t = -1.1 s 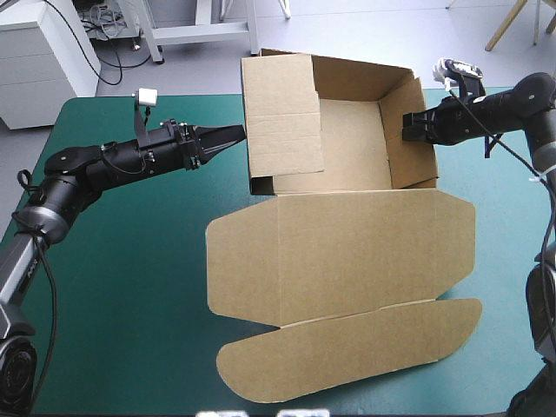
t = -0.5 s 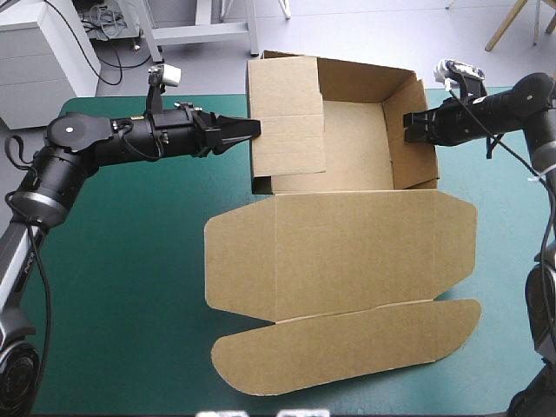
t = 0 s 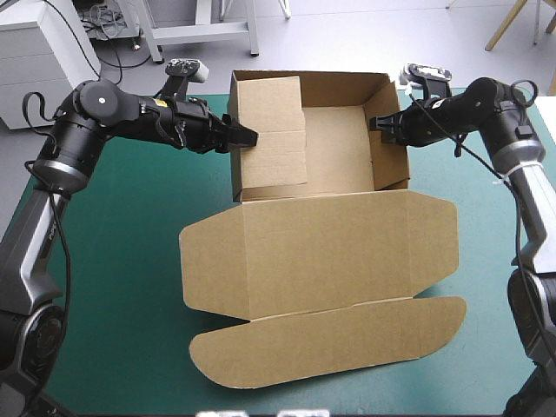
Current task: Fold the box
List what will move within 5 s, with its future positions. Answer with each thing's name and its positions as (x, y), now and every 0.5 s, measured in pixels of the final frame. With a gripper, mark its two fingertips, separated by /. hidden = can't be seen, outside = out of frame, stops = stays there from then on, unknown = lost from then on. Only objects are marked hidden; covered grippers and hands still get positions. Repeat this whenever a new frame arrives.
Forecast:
brown cardboard box: (320, 233) (295, 227) (281, 223) (281, 237) (287, 261) (286, 264) (287, 265) (287, 265) (287, 265) (287, 265) (293, 265)
left gripper: (256, 136)/(255, 142) (224, 131)/(223, 138) (220, 139)/(218, 145) (217, 154)/(215, 159) (228, 180)/(226, 184) (228, 180)/(224, 187) (230, 158)/(222, 178) (203, 180)/(187, 208) (151, 247)/(108, 232) (126, 279)/(80, 254) (123, 282)/(77, 257)
right gripper: (382, 137)/(392, 137) (365, 137)/(375, 137) (355, 140)/(365, 140) (357, 161)/(367, 161) (360, 184)/(368, 184) (354, 186)/(368, 185) (344, 176)/(374, 174) (356, 168)/(389, 166) (353, 168)/(389, 166) (346, 181)/(384, 178) (351, 192)/(374, 190)

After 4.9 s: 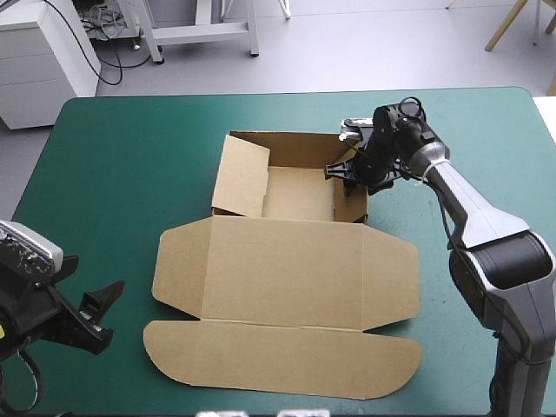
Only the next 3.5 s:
brown cardboard box: (287, 265) (317, 264) (403, 243) (429, 240) (455, 236) (465, 235) stops
left gripper: (123, 282)/(77, 257) (123, 282)/(77, 257) (122, 281)/(77, 258) (121, 280)/(76, 257) (120, 279)/(74, 257) (117, 278)/(70, 256) (115, 276)/(65, 255) (112, 274)/(59, 254)
right gripper: (347, 194)/(374, 192) (372, 184)/(380, 182) (468, 165)/(478, 165) (495, 168)/(511, 170) (522, 170)/(544, 175) (516, 192)/(538, 195) (491, 226)/(510, 225) (465, 259)/(481, 254)

